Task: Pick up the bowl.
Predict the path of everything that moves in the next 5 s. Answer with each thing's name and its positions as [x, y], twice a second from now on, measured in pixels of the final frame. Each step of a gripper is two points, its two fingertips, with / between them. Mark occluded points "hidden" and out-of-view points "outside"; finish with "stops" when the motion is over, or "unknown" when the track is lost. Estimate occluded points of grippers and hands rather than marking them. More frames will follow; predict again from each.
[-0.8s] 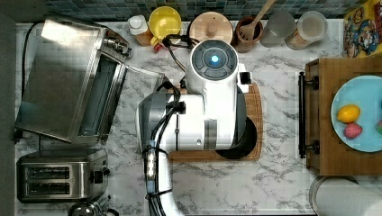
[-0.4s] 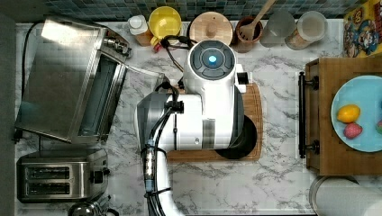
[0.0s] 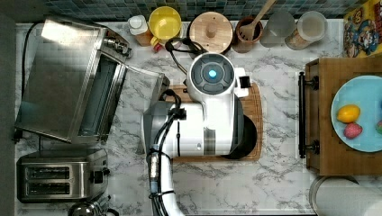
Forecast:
black bowl: [233, 135] [233, 135] [233, 135] [233, 135] [233, 135] [233, 135] [233, 135] [234, 135] [234, 134] [233, 131] [228, 126]
gripper: [208, 100]/[203, 96] [228, 121]/[224, 118] [263, 136]/[252, 125] [269, 153]/[257, 142] [268, 144]/[255, 135] [267, 147]/[253, 137] [267, 146]/[254, 138] [260, 148]/[251, 143] [261, 145]/[256, 142] [258, 144]/[254, 141] [256, 143]/[252, 140]

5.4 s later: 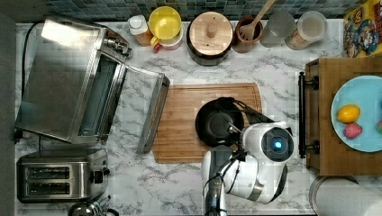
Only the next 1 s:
black bowl: [220, 123] [204, 117] [195, 113]
gripper: [246, 138]/[241, 136] [227, 128]/[222, 126] [223, 123]/[218, 121]

